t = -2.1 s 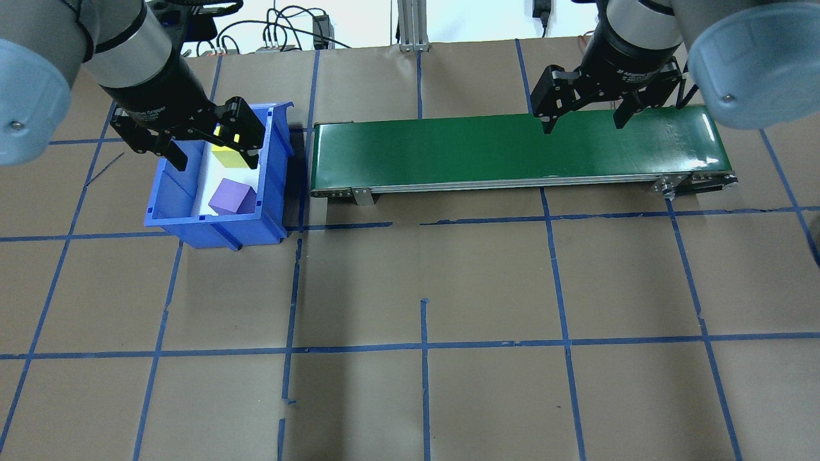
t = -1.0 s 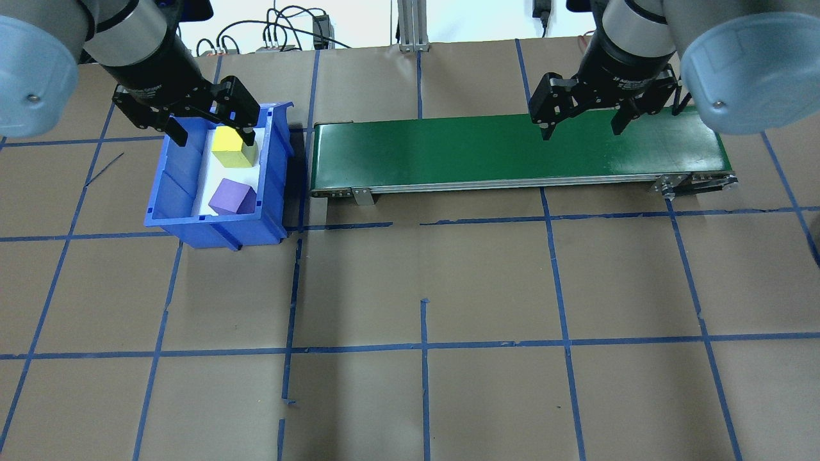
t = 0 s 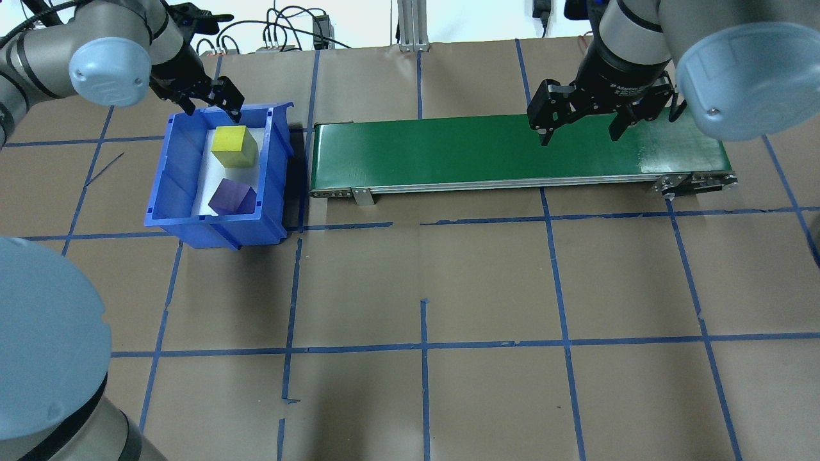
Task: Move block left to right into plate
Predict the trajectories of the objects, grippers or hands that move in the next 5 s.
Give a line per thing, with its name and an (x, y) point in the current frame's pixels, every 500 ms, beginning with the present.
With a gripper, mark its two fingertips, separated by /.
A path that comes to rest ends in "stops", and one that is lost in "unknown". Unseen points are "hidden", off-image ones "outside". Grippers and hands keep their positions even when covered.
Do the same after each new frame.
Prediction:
yellow block: (234, 146) (234, 146) (233, 146) (227, 126) (243, 108) (329, 125) (353, 146) (356, 149) (374, 148) (391, 147) (407, 146)
robot's left gripper: (193, 108)/(237, 116) (216, 138)/(248, 144) (229, 147)/(245, 150) (215, 122)/(233, 125) (235, 103)/(257, 104) (320, 122)/(340, 122) (345, 146)/(368, 147) (333, 142)/(379, 144) (315, 110)/(362, 113) (217, 107)/(262, 120) (193, 162)/(230, 181)

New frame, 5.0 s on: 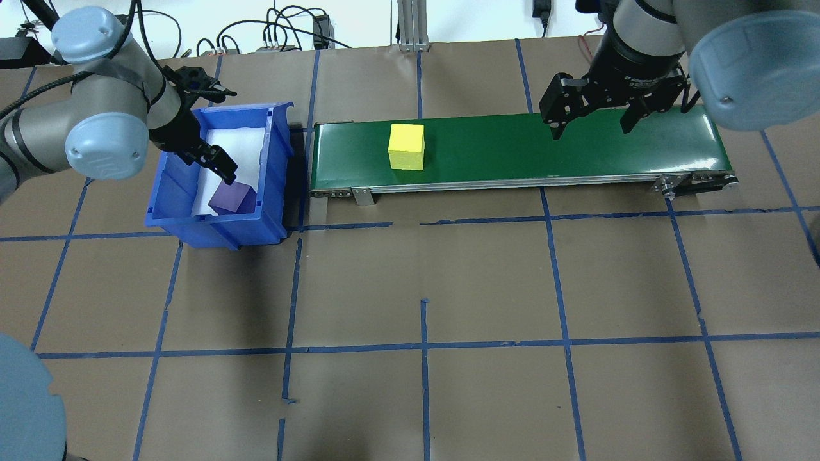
yellow block: (406, 146) (424, 146) (441, 145) (458, 145) (474, 144) (490, 143) (507, 142) (523, 141) (539, 141) (556, 140) (574, 139)
purple block: (232, 199) (232, 199) (232, 199) (233, 200) (227, 172) (221, 123) (303, 118) (341, 146) (348, 149) (360, 148) (377, 146)
robot's left gripper: (192, 160)/(230, 178) (206, 193)/(241, 210) (223, 201)/(251, 214) (233, 205)/(246, 211) (224, 180)/(239, 184) (215, 121)/(236, 124) (294, 113)/(314, 116) (334, 145)/(355, 148) (325, 142)/(369, 148) (322, 127)/(368, 133) (285, 100)/(339, 105)
robot's right gripper: (555, 134)/(621, 129) (570, 128)/(636, 124) (626, 119)/(690, 114) (638, 121)/(697, 116) (647, 113)/(704, 107) (675, 99)/(729, 93) (681, 100)/(730, 98) (680, 102)/(728, 102) (676, 103)/(724, 103) (666, 106)/(711, 108) (661, 108)/(705, 110)

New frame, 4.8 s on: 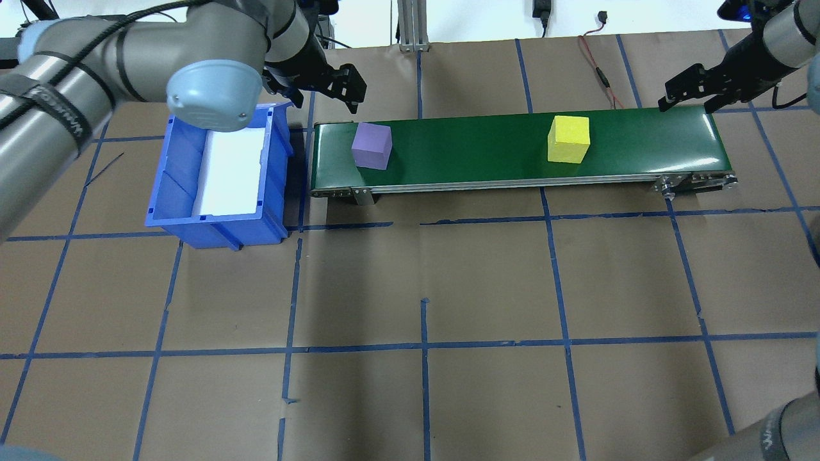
yellow block: (569, 140) (586, 138) (604, 137) (621, 137) (639, 136) (656, 134) (675, 134) (704, 137) (799, 156) hidden hidden
purple block: (372, 146) (389, 145) (406, 145) (423, 143) (442, 142) (458, 142) (476, 141) (492, 139) (511, 138) (529, 138) (548, 137)
robot's left gripper: (305, 104)/(355, 110) (234, 122)/(295, 125) (199, 148)/(264, 149) (198, 149)/(262, 151) (195, 142)/(260, 143) stops
robot's right gripper: (661, 107)/(705, 110) (660, 108)/(704, 111) (660, 109)/(703, 112) (657, 111)/(700, 114) (653, 116)/(695, 120) (653, 116)/(696, 121) (657, 126)/(686, 129) (688, 133)/(698, 133) (788, 149)/(801, 147) outside outside

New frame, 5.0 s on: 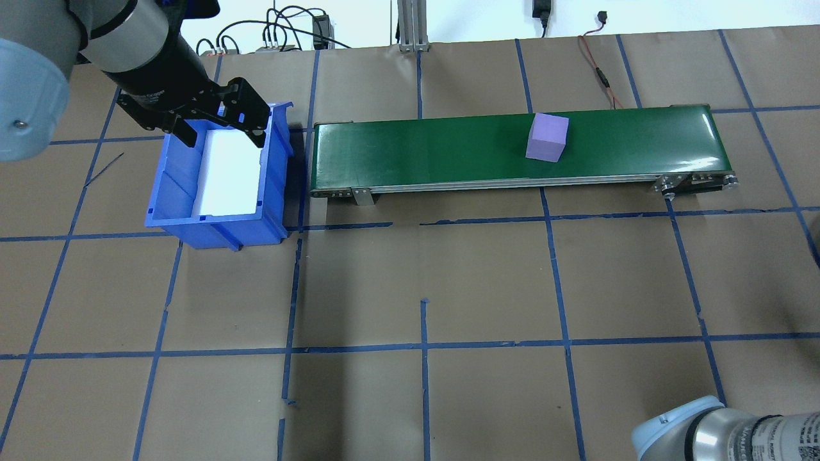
purple block: (547, 137) (565, 136) (581, 136) (599, 135) (616, 134) (634, 133) (652, 132) (668, 132) (683, 132) (702, 133) (761, 136)
robot's right gripper: outside outside outside outside outside (766, 158)/(813, 152) (684, 126)/(730, 134) (669, 116)/(711, 132) (665, 120)/(696, 133) (687, 139)/(694, 141) (738, 137)/(746, 138)

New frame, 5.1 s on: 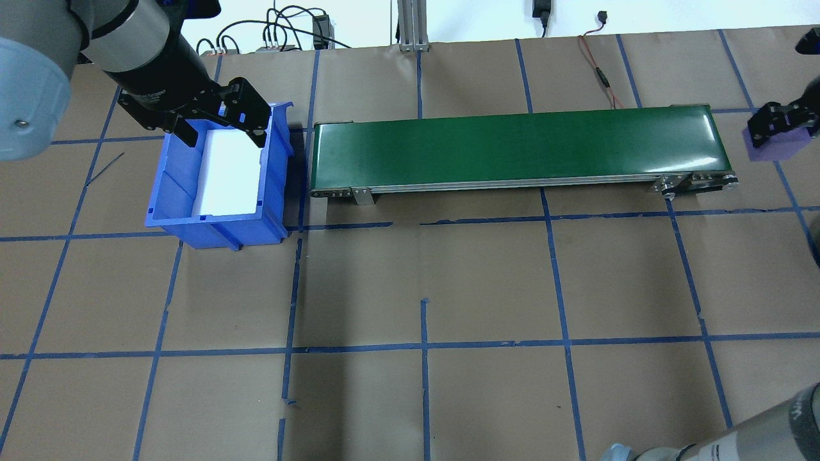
robot's right gripper: (762, 145)/(770, 145) outside outside outside outside (710, 130)/(779, 118) (575, 122)/(648, 122) (569, 134)/(641, 135) (549, 134)/(621, 130) (544, 139)/(618, 132) (546, 125)/(618, 120)

